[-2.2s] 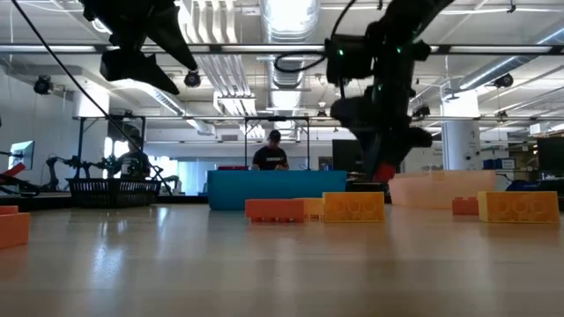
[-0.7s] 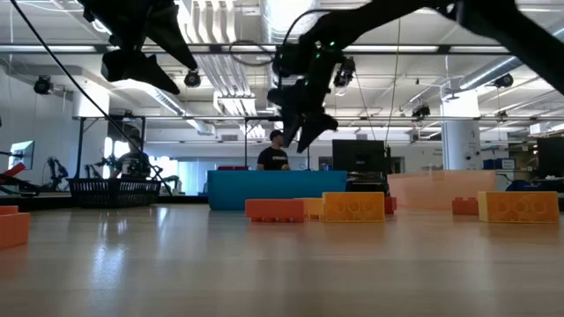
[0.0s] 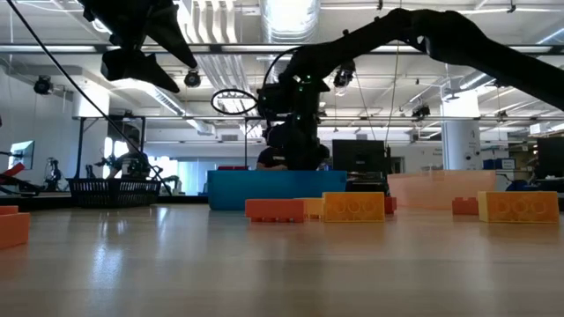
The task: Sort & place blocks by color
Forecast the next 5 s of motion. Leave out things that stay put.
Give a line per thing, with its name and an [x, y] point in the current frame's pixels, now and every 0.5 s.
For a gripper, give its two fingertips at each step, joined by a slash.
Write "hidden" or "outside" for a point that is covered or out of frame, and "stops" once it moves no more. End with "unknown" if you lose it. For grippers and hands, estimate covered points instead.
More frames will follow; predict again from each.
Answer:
robot's left gripper: [178, 89]/[194, 68] [176, 77]/[192, 54] [176, 76]/[192, 53] [176, 76]/[192, 53] [177, 77]/[192, 55] [228, 79]/[245, 57] [255, 143]/[263, 139] [250, 153]/[254, 150] [247, 185]/[252, 183] [247, 191]/[252, 190] [248, 195]/[253, 196]
robot's right gripper: [296, 188]/[305, 190] [298, 203]/[304, 202] [301, 184]/[305, 184] [377, 139]/[383, 139] [420, 174]/[433, 173] [398, 117]/[412, 121] [391, 83]/[404, 88] [391, 89]/[403, 93] [385, 98]/[397, 101] stops

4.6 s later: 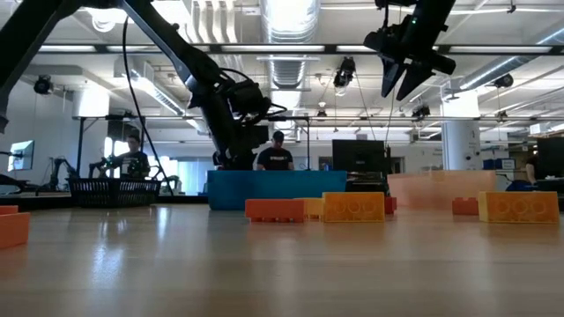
small red block: [383, 205] [383, 205] [383, 205] [383, 205] [383, 205] [383, 205] [383, 205] [383, 205] [383, 205] [379, 189] [373, 162]
robot's left gripper: [247, 192]/[252, 191] [247, 200]/[252, 200] [249, 186]/[253, 186] [162, 152]/[170, 153] [120, 167]/[140, 169] [157, 134]/[176, 125] [206, 65]/[216, 42] [221, 49]/[228, 23] [221, 52]/[229, 26] stops
robot's right gripper: [384, 97]/[396, 100] [383, 97]/[396, 100] [383, 97]/[396, 100] [383, 97]/[396, 100] [381, 96]/[394, 101] [372, 78]/[385, 89] [374, 110]/[394, 118] [366, 177]/[393, 181] [378, 200]/[394, 196] [392, 216]/[401, 213] [376, 169]/[383, 170]

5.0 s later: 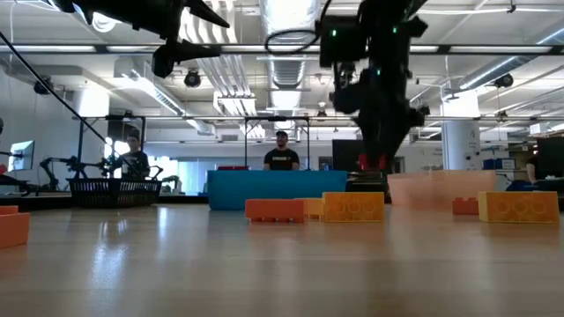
robot's left gripper: [220, 54]/[229, 29] [221, 56]/[229, 30] [226, 61]/[234, 33] [155, 97]/[175, 67] outside outside outside outside outside outside outside
robot's right gripper: [376, 169]/[383, 170] [404, 155]/[413, 155] [410, 167]/[428, 166] [383, 121]/[401, 125] [377, 106]/[395, 112] stops

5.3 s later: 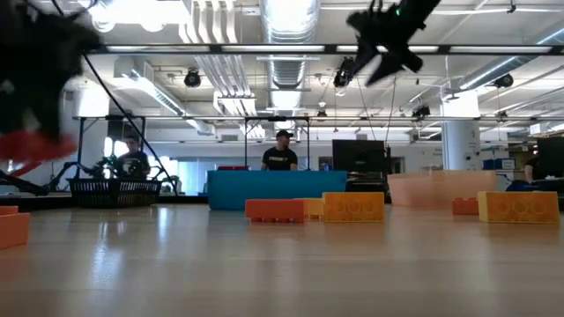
long red block: [34, 146] hidden hidden hidden hidden hidden hidden hidden [293, 0] [422, 144] hidden
robot's left gripper: [39, 148]/[58, 140] outside outside outside outside outside outside outside outside outside outside
robot's right gripper: [351, 79]/[365, 87] outside outside outside outside outside outside outside outside/[292, 3] [424, 146]/[432, 144] [415, 143]/[432, 141]

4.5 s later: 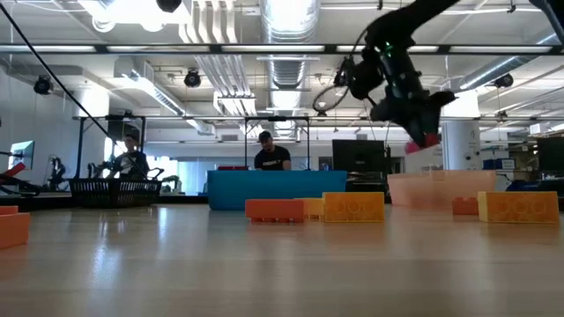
small yellow block: [308, 208] [308, 208] [308, 208] [308, 208] [308, 208] [308, 208] [308, 208] [309, 208] [310, 208] [299, 194] [269, 159]
robot's left gripper: outside outside [228, 71]/[234, 39] [267, 51]/[274, 20] [297, 142]/[290, 139] [317, 175]/[309, 178] [320, 180]/[313, 183] [317, 194]/[310, 197] [304, 209]/[296, 214] [302, 196]/[299, 200] [263, 142]/[268, 141]
robot's right gripper: [424, 146]/[432, 144] [415, 143]/[432, 141] [363, 66]/[378, 76] [367, 43]/[378, 55] [370, 39]/[381, 52] [369, 41]/[380, 53] [368, 43]/[379, 55] [368, 43]/[379, 55] [370, 44]/[381, 57] stops

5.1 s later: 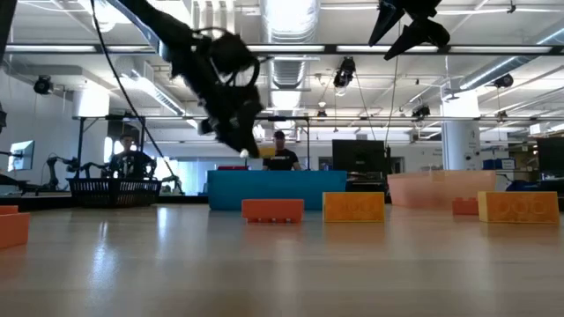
small orange block: [467, 206] [467, 206] [467, 206] [467, 206] [467, 206] [459, 203] hidden hidden hidden hidden [302, 5]
robot's left gripper: [249, 155]/[255, 154] [236, 168]/[245, 168] [244, 132]/[253, 126] [246, 60]/[253, 44] [249, 60]/[257, 46] [258, 42]/[265, 26] [262, 30]/[269, 12] outside outside outside outside
robot's right gripper: [370, 46]/[383, 58] [368, 42]/[383, 57] [367, 75]/[387, 88] [461, 144]/[477, 144] [489, 204]/[500, 198] [480, 218]/[484, 215] [402, 138]/[407, 144] outside outside outside outside

